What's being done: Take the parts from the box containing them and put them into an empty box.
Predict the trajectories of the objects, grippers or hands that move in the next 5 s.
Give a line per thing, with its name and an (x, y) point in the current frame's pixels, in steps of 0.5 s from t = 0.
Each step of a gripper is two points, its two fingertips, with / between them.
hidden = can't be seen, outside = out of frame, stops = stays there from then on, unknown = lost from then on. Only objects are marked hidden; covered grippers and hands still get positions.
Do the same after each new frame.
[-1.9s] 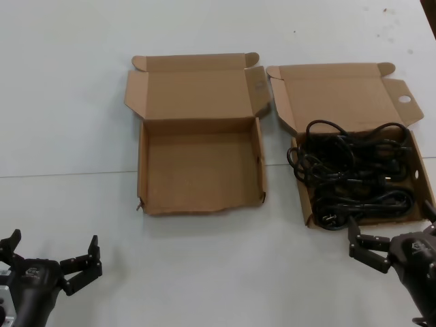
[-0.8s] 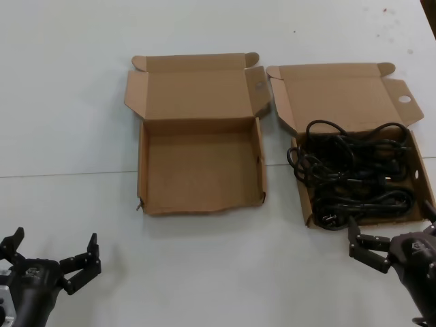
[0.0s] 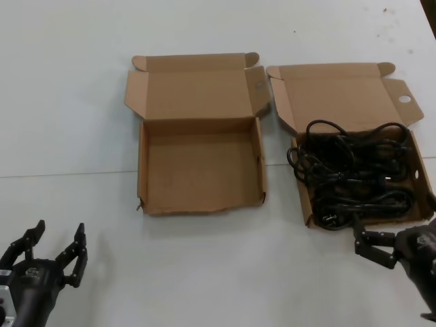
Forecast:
left gripper: (42, 221)/(82, 223) (56, 220)/(69, 221) (59, 221)/(66, 221) stops
right gripper: (355, 214)/(429, 195) (352, 224)/(414, 176) (364, 220)/(397, 152) (364, 211)/(380, 133) (354, 206)/(366, 128) (344, 194)/(356, 130) (341, 181)/(345, 153) (340, 174)/(343, 157) (343, 169)/(344, 156) (352, 177)/(352, 145) (348, 194)/(350, 156)

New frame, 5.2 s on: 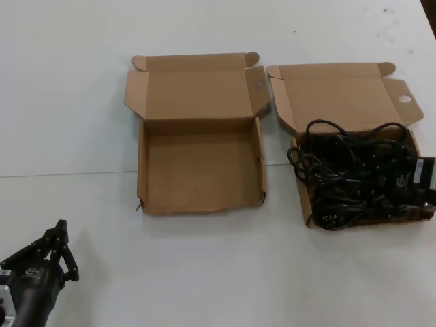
right gripper: (345, 203)/(348, 163) (337, 207)/(341, 167) (331, 193)/(337, 155) (326, 191)/(333, 154) (327, 181)/(332, 160) (331, 174)/(333, 162) (338, 180)/(342, 152) (332, 185)/(338, 150) (328, 188)/(335, 153) (326, 191)/(332, 156) (324, 185)/(329, 159)

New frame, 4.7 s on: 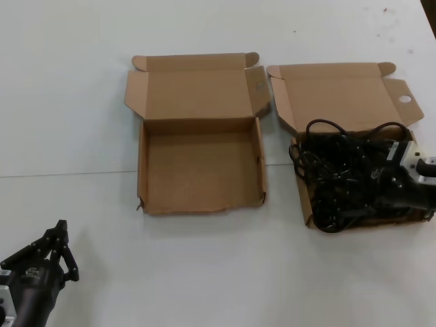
bundled black power cord: (338, 172) (337, 171) (338, 166) (332, 154) (315, 129) (298, 104) (254, 107) (231, 125) (225, 139) (221, 139) (217, 142)
right gripper: (325, 191)/(332, 157) (323, 182)/(328, 161) (322, 173)/(325, 160) (317, 158)/(318, 151) (304, 136)/(304, 129) (291, 115)/(290, 107) (246, 114)/(246, 106) (217, 131)/(218, 124) (208, 145)/(209, 137) (203, 145)/(204, 138) (200, 143)/(202, 134)

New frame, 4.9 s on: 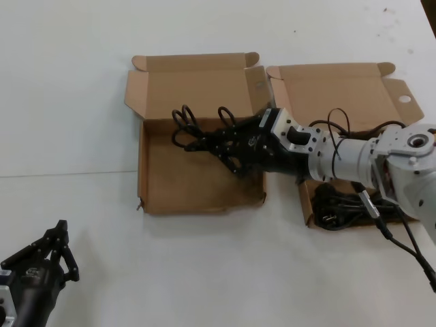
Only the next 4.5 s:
bundled black power cord: (219, 138) (209, 158) (207, 163) stops
left gripper: (60, 221)/(65, 221) (60, 221)/(65, 221) (60, 221)/(65, 221) (60, 221)/(65, 221) (60, 221)/(65, 221) (53, 221)/(72, 222) (43, 222)/(80, 224) (35, 226)/(85, 229) (26, 231)/(89, 234) (17, 235)/(93, 239)
right gripper: (200, 144)/(201, 136) (198, 141)/(205, 127) (216, 133)/(238, 106) (238, 124)/(278, 82) (261, 114)/(318, 58) (271, 120)/(332, 64) (279, 130)/(341, 78) (294, 149)/(359, 105) (311, 172)/(379, 135) (328, 194)/(399, 164)

